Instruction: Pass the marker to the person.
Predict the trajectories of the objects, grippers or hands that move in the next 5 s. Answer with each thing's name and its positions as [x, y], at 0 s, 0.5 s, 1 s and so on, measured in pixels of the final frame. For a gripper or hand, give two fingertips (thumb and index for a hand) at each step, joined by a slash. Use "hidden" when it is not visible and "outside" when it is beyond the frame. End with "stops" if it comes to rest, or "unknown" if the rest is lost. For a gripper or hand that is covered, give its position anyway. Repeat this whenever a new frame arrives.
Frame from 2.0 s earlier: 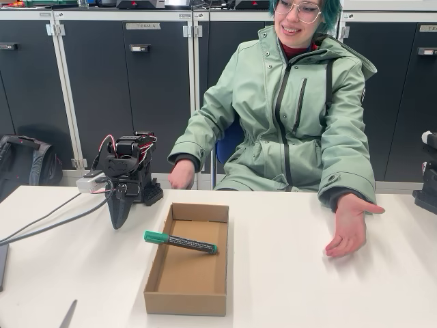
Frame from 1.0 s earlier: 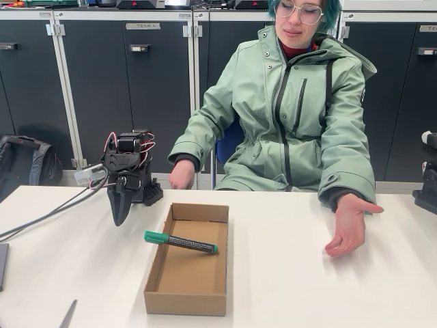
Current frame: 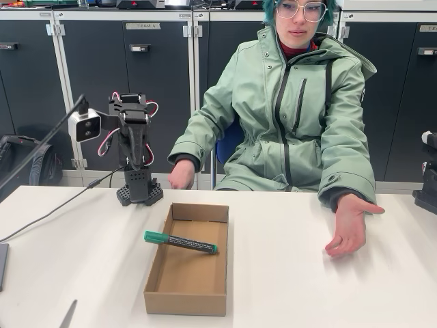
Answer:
gripper: [143, 171]/[143, 170] [186, 192]/[186, 192] [209, 209]/[209, 209] [188, 215]/[189, 216] [186, 218]/[191, 225] [178, 227]/[183, 235] [169, 242]/[175, 251] [169, 245]/[174, 255] [180, 241]/[184, 252] [176, 244]/[181, 255] [175, 244]/[176, 247]

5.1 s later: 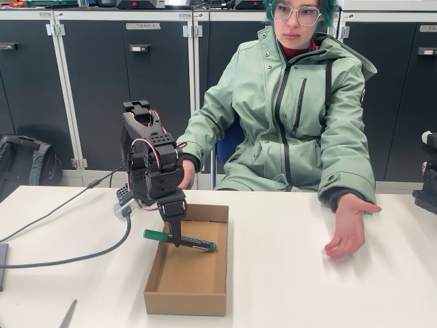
green-capped marker: [180, 241] [180, 231] [186, 198] [195, 158] [216, 131] [237, 103] [253, 91] [260, 112] [267, 136] [274, 144] [279, 146]
hand on the right: [380, 209]/[333, 257] [382, 210]/[333, 257] [377, 212]/[328, 256] [350, 213]/[304, 245] [329, 194]/[280, 222] [309, 175]/[256, 198] [312, 146]/[252, 170] [319, 155]/[261, 182] [323, 162]/[266, 189] [324, 164]/[267, 191] [326, 166]/[270, 193]
gripper: [175, 244]/[176, 247] [177, 238]/[178, 241] [184, 204]/[185, 206] [195, 163]/[196, 161] [225, 127]/[227, 121] [242, 111]/[245, 104] [258, 93]/[260, 86] [265, 117]/[268, 111] [271, 145]/[275, 140] [278, 150]/[281, 145] [280, 150]/[283, 146]

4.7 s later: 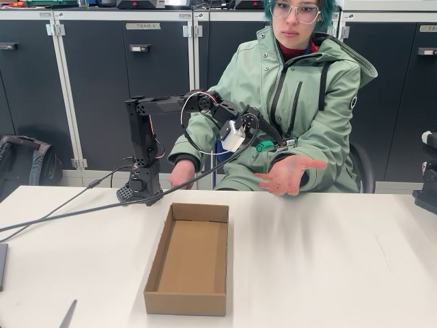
green-capped marker: [276, 144] [281, 147] [301, 182] [279, 192] [228, 188] [195, 197] [183, 208] stops
hand on the right: [325, 164]/[268, 191] [326, 168]/[271, 194] [306, 186]/[294, 220] [275, 188]/[271, 212] [229, 188]/[225, 200] [200, 196]/[202, 207] [242, 219]/[249, 233] [329, 247]/[345, 267] [328, 247]/[340, 266] stops
gripper: [279, 148]/[282, 144] [281, 150]/[289, 140] [281, 149]/[293, 134] [282, 149]/[293, 133] [277, 153]/[290, 139] [275, 153]/[288, 138] [272, 153]/[284, 140] [271, 154]/[281, 143] [272, 150]/[281, 141] stops

